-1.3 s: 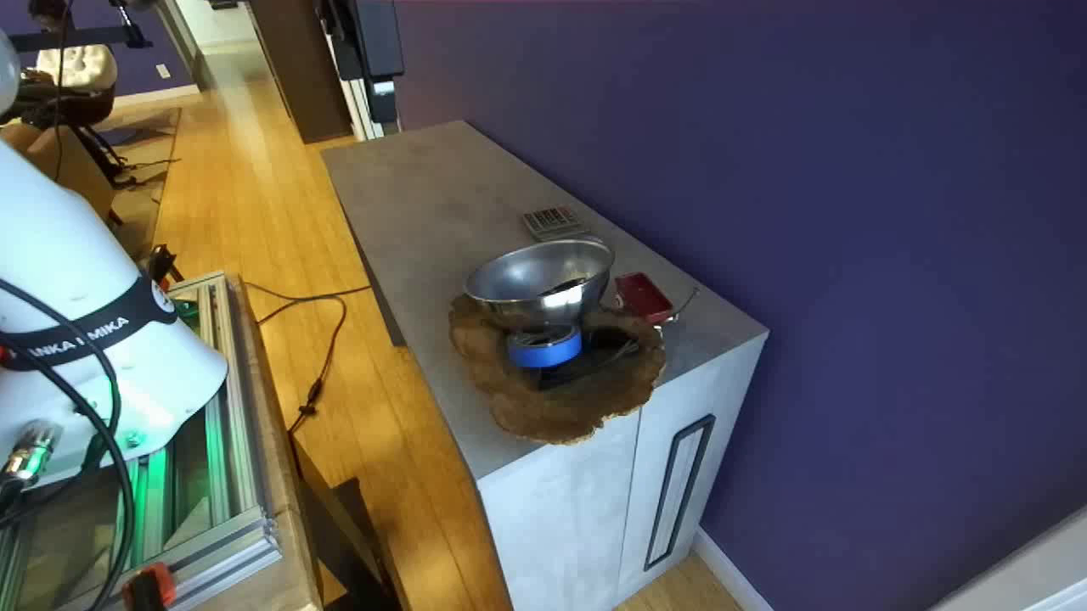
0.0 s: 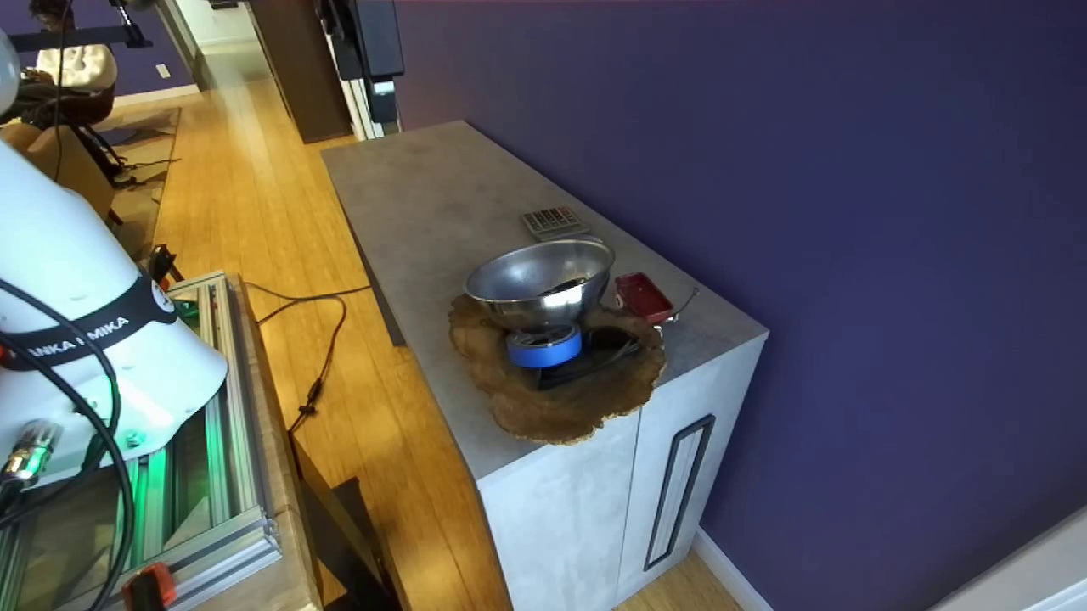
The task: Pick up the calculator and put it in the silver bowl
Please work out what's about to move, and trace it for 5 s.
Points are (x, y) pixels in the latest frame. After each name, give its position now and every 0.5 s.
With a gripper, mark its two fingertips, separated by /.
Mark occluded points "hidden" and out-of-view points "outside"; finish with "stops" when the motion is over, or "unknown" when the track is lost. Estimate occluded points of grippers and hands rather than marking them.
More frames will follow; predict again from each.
gripper: (386, 120)/(357, 83) (430, 102)/(401, 72) (490, 136)/(475, 114) (493, 127)/(478, 101) (512, 139)/(499, 94) (515, 145)/(502, 97) (522, 182)/(508, 136) (541, 218)/(524, 178) (556, 232)/(540, 192) (570, 245)/(557, 204) (562, 244)/(554, 217)

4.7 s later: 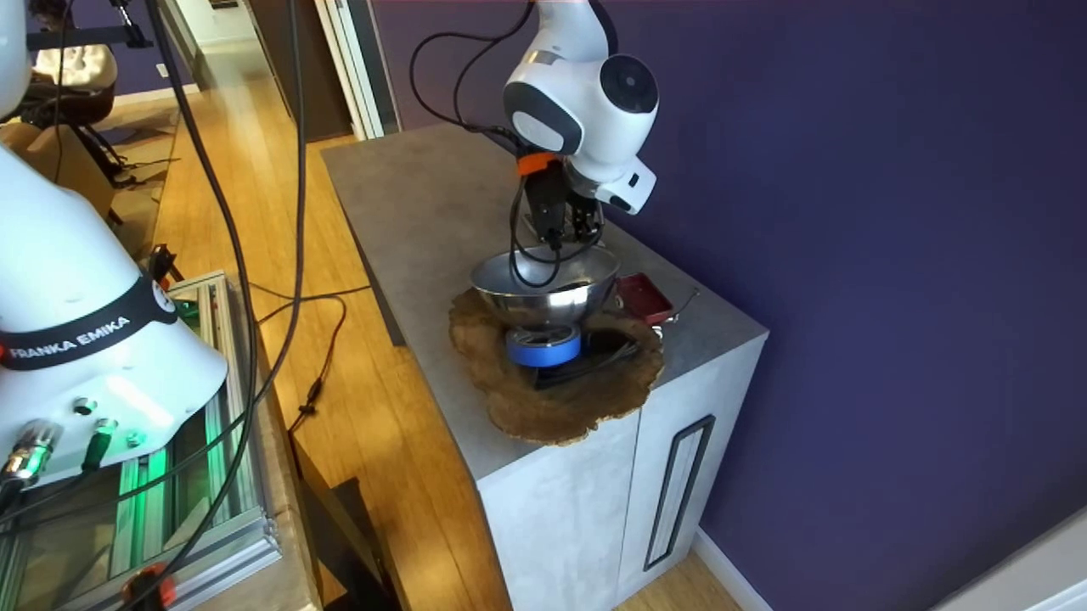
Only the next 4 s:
grey calculator: (554, 224) (554, 224) (546, 209) (534, 186) (532, 161) (533, 157) (548, 192) (559, 226) (566, 238)
gripper: (576, 246)/(563, 205) (556, 241)/(550, 222) (544, 217)/(542, 211) (530, 193)/(530, 187) (526, 174)/(525, 166) (519, 168)/(517, 159) (532, 213)/(531, 204) (542, 251)/(541, 241) (544, 273)/(542, 244)

